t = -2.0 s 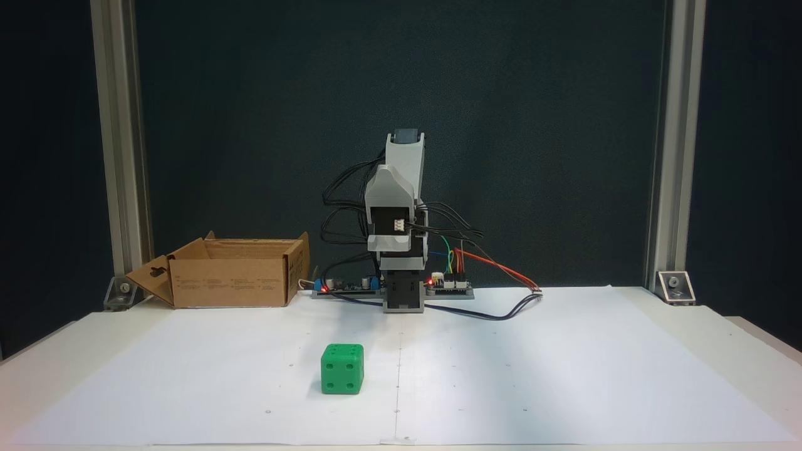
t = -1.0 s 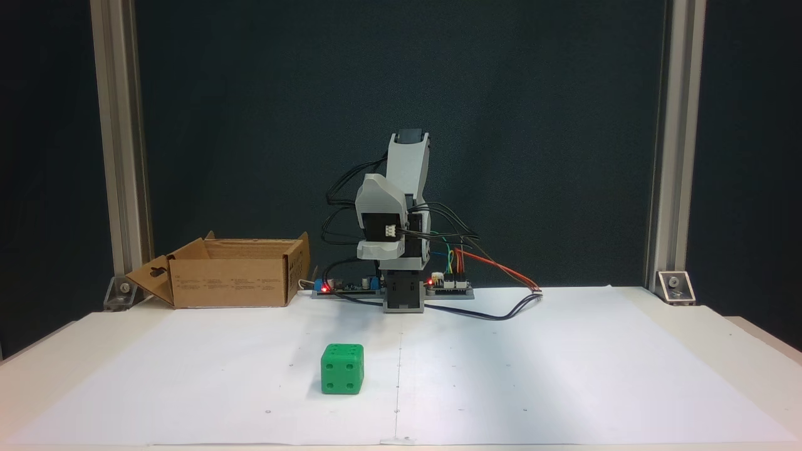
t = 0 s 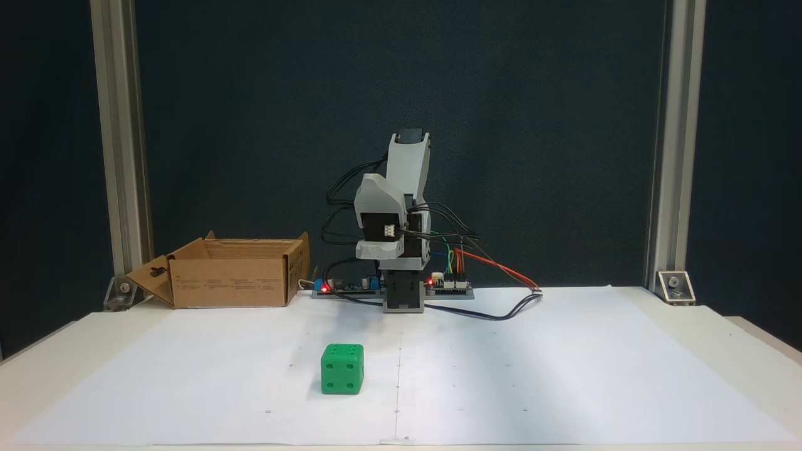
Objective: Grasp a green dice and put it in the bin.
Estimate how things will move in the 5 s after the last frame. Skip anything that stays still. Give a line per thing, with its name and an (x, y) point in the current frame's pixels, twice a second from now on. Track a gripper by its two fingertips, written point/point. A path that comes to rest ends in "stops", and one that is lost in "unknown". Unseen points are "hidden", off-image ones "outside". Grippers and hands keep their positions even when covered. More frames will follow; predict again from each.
grey robot gripper: (370, 177)/(371, 252) (368, 212)/(371, 283) (364, 217)/(369, 286) (359, 215)/(369, 268) (354, 222)/(370, 248) (340, 232)/(361, 242) (345, 268)/(358, 266) (337, 278)/(353, 272) (327, 300)/(346, 290) (322, 324)/(342, 309) (325, 350)/(345, 330)

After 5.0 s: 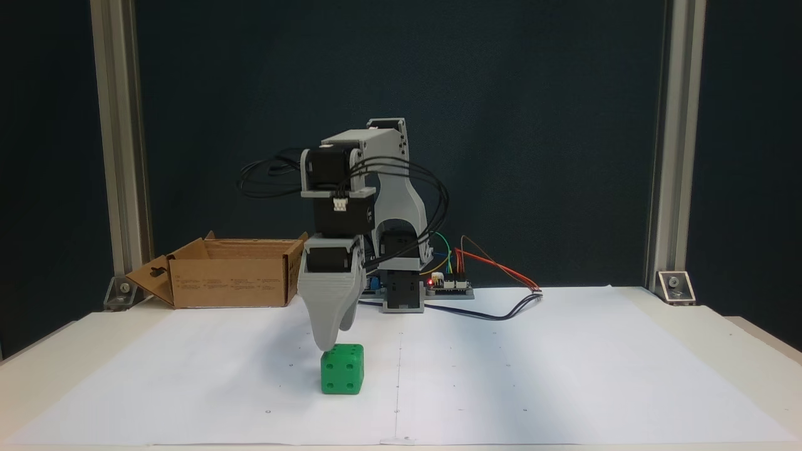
green dice: (342, 368) (342, 368) (342, 368) (342, 368) (342, 368) (340, 343) (322, 232) (273, 225) (248, 254) hidden hidden
grey robot gripper: (325, 350)/(345, 330) (325, 366)/(344, 344) (325, 382)/(344, 359) (327, 392)/(345, 367) (335, 393)/(346, 370) (332, 367)/(343, 347) (310, 244)/(331, 242) (251, 230)/(288, 232) (227, 250)/(266, 253) (203, 224)/(246, 235) (203, 126)/(246, 178)

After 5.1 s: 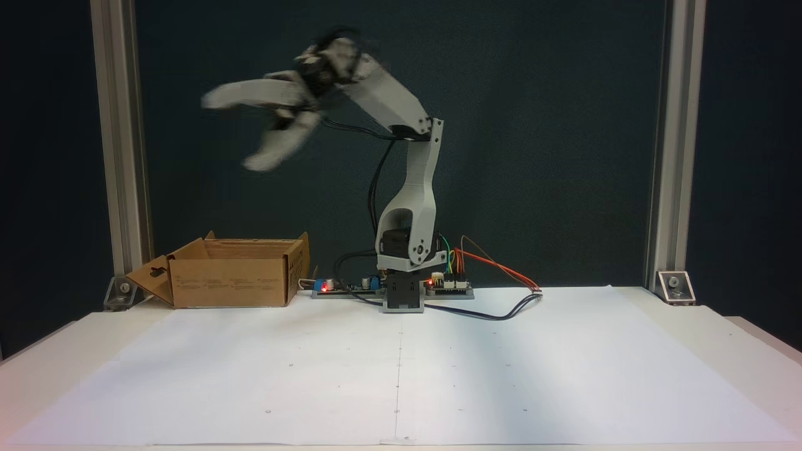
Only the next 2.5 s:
grey robot gripper: (204, 103)/(247, 165) (390, 172)/(391, 242) (394, 231)/(394, 300) (391, 206)/(393, 284) (387, 170)/(389, 248) (386, 162)/(387, 239)

